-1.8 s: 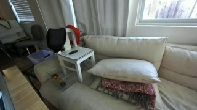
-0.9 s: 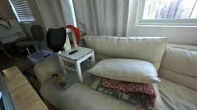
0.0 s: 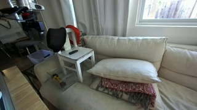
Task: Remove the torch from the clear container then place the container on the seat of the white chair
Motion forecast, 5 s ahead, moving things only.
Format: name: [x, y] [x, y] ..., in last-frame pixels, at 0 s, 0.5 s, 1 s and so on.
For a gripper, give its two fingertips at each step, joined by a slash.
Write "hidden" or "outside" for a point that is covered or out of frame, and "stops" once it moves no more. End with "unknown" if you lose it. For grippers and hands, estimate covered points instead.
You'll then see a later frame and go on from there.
gripper: [42, 37]/[32, 37] [44, 42]/[34, 42] [47, 48]/[35, 47] [54, 62]/[43, 61] [59, 67]/[48, 66] [60, 66]/[50, 66] [61, 72]/[51, 72] [62, 75]/[52, 75] [63, 77]/[53, 77] [64, 78]/[54, 79] [64, 79]/[55, 80]

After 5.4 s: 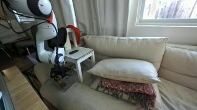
yellow and black torch: [59, 81] [59, 81] [62, 77] [64, 72] [64, 74] [64, 75] [65, 76] [65, 78] [64, 78] [62, 78] [60, 79]
black remote control: [74, 52] [74, 52] [76, 50] [80, 48] stops
black padded cushion: [57, 39] [58, 39] [61, 37] [63, 37] [61, 38] [59, 38] stops
gripper: [62, 80]/[55, 81] [61, 80]/[56, 80] [65, 74]/[60, 75] [67, 71]/[62, 72] [68, 73]/[59, 75] [69, 76]/[59, 78] [70, 76]/[61, 79] [68, 80]/[63, 81] [67, 79]/[60, 81] [67, 78]/[58, 81] [64, 77]/[56, 81]

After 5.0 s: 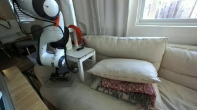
yellow and black torch: [60, 79] [59, 78] [59, 78] [59, 78] [59, 78] [59, 78] [58, 79] [58, 79] [58, 78] [60, 75] [61, 72]
gripper: [64, 77]/[56, 81] [63, 77]/[55, 81] [63, 75]/[55, 79] [64, 74]/[55, 78] [64, 74]/[56, 78] [65, 75]/[58, 80] [65, 76]/[59, 81] [65, 78]/[61, 82] [63, 81]/[60, 83] [62, 80]/[61, 81] [66, 78]/[65, 78]

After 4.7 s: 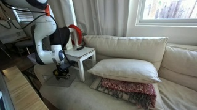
yellow and black torch: [61, 73] [61, 72] [58, 72] [56, 70] [56, 65] [57, 63] [62, 57] [69, 50] [79, 47] [90, 45] [100, 42]
gripper: [65, 79]/[64, 79] [65, 78]/[64, 78] [62, 77]/[62, 78] [58, 75]/[57, 75] [58, 70]/[57, 71] [60, 66]/[59, 67] [60, 66]/[59, 66] [71, 54]/[70, 54] [85, 48]/[84, 48] [94, 47]/[93, 48] [105, 44]/[103, 44]

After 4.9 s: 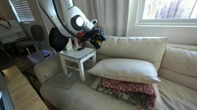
yellow and black torch: [98, 42] [103, 43] [97, 76] [89, 85] stops
gripper: [102, 45]/[101, 45] [106, 43]/[102, 45] [107, 42]/[101, 45] [100, 44]/[92, 48] [90, 55]/[80, 56] [85, 59]/[75, 60] [78, 66]/[68, 63] [76, 71]/[67, 69] [76, 73]/[67, 70] [76, 73]/[67, 71] [75, 77]/[66, 74]

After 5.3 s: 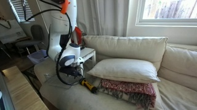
clear plastic container: [61, 79] [61, 79] [59, 78] [53, 72] [47, 67] [44, 63] [46, 62] [59, 57] [72, 52] [82, 48] [81, 49]
gripper: [75, 78]/[68, 76] [74, 77]/[72, 77] [73, 76]/[72, 76] [68, 72]/[67, 72] [65, 69]/[64, 69] [65, 65]/[64, 65] [68, 64]/[66, 63] [79, 54]/[78, 53] [90, 49]/[89, 48] [92, 50]/[91, 50] [88, 52]/[88, 51]

